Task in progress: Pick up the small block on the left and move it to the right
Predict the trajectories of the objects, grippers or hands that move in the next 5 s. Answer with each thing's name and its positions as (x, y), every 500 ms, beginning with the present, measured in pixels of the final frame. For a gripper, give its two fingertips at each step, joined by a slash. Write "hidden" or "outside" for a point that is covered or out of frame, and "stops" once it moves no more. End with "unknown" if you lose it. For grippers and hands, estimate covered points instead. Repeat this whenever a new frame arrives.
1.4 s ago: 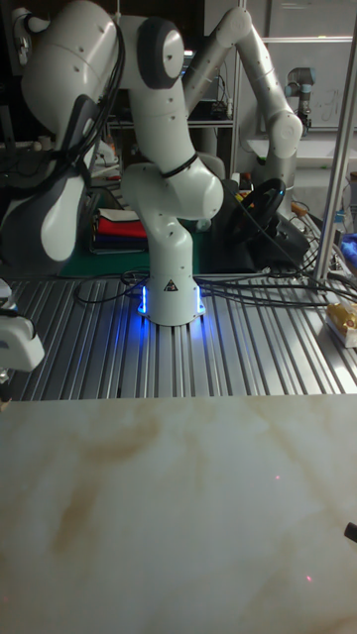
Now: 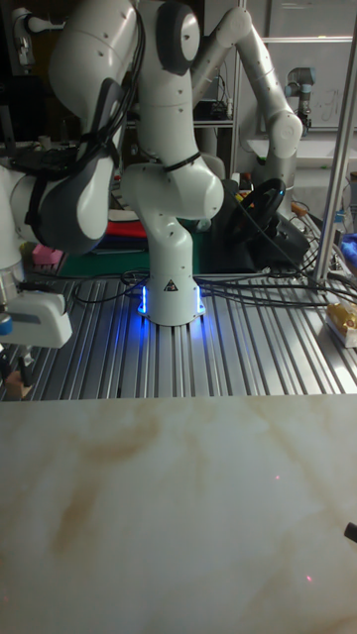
small wooden block: (18, 386) (22, 386) (26, 387) (30, 388) (30, 388) (30, 388) (29, 387) (29, 387) (30, 388) (31, 388) (51, 389)
robot gripper: (7, 383)/(28, 387) (10, 384)/(32, 387) (14, 386)/(36, 388) (18, 387)/(40, 389) (17, 388)/(40, 388) (17, 388)/(41, 388) (16, 388)/(40, 387) (16, 389)/(40, 387) (17, 389)/(41, 388) (17, 389)/(42, 388) (38, 390)/(62, 389)

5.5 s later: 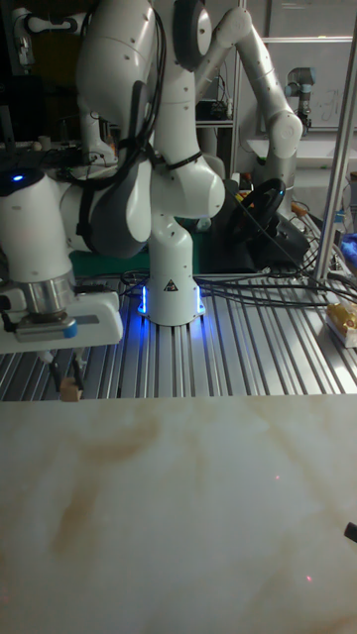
small wooden block: (71, 389) (92, 382) (114, 376) (136, 371) (157, 365) (169, 365) (178, 366) (187, 367) (190, 367) (193, 366) (197, 364)
robot gripper: (59, 391)/(81, 389) (80, 382)/(103, 382) (103, 376)/(125, 377) (125, 371)/(146, 372) (148, 365)/(168, 367) (160, 365)/(180, 367) (169, 366)/(189, 368) (176, 367)/(198, 369) (180, 367)/(202, 369) (183, 366)/(205, 368) (187, 363)/(208, 366)

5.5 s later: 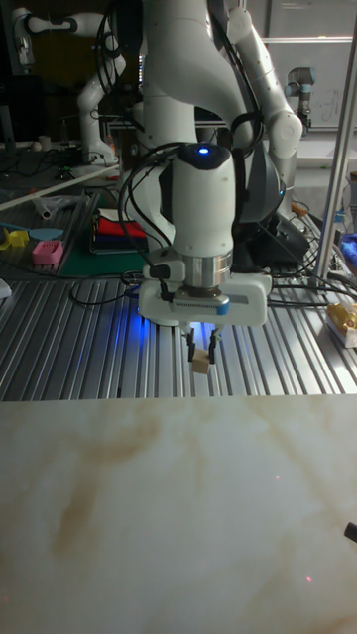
small wooden block: (201, 362) (201, 362) (201, 362) (203, 364) (208, 369) (213, 373) (231, 379) (240, 384) (249, 390) (255, 398) (260, 407)
robot gripper: (191, 361)/(212, 363) (191, 362)/(212, 363) (191, 363)/(212, 362) (193, 365)/(214, 364) (198, 370)/(219, 369) (202, 373)/(224, 373) (220, 380)/(241, 380) (229, 385)/(250, 386) (238, 390)/(260, 391) (244, 399)/(266, 400) (249, 408)/(271, 409)

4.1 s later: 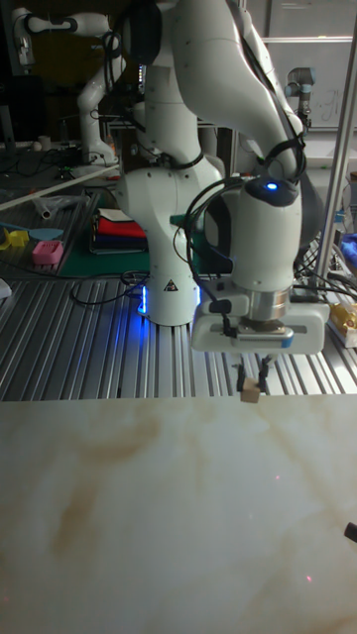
small wooden block: (250, 391) (256, 400) (262, 409) (262, 413) (263, 416) (263, 419) (260, 422) (257, 424) (256, 423) stops
robot gripper: (240, 391)/(262, 392) (245, 401)/(267, 401) (250, 410)/(272, 411) (251, 415)/(273, 413) (252, 419)/(274, 416) (253, 422)/(274, 419) (249, 424)/(271, 422) (245, 426)/(267, 425) (245, 425)/(267, 424) stops

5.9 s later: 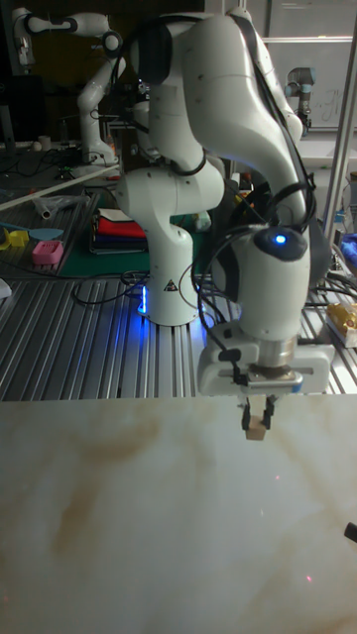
small wooden block: (255, 428) (258, 436) (260, 447) (262, 456) (262, 459) (263, 461) (263, 463) stops
robot gripper: (245, 430)/(267, 429) (247, 439)/(269, 438) (250, 449)/(271, 448) (252, 458)/(273, 457) (252, 461)/(273, 459) (252, 463)/(274, 461) (253, 465)/(274, 464) stops

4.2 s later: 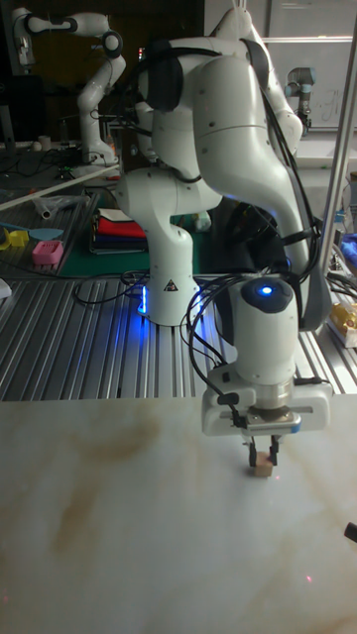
robot gripper: (253, 466)/(274, 465) (253, 467)/(274, 466) (253, 467)/(274, 466) (253, 467)/(274, 466) (254, 463)/(272, 463) (254, 460)/(271, 459) (255, 456)/(269, 456) (256, 453)/(268, 452) (257, 449)/(266, 449) (258, 445)/(265, 445) (251, 439)/(257, 439)

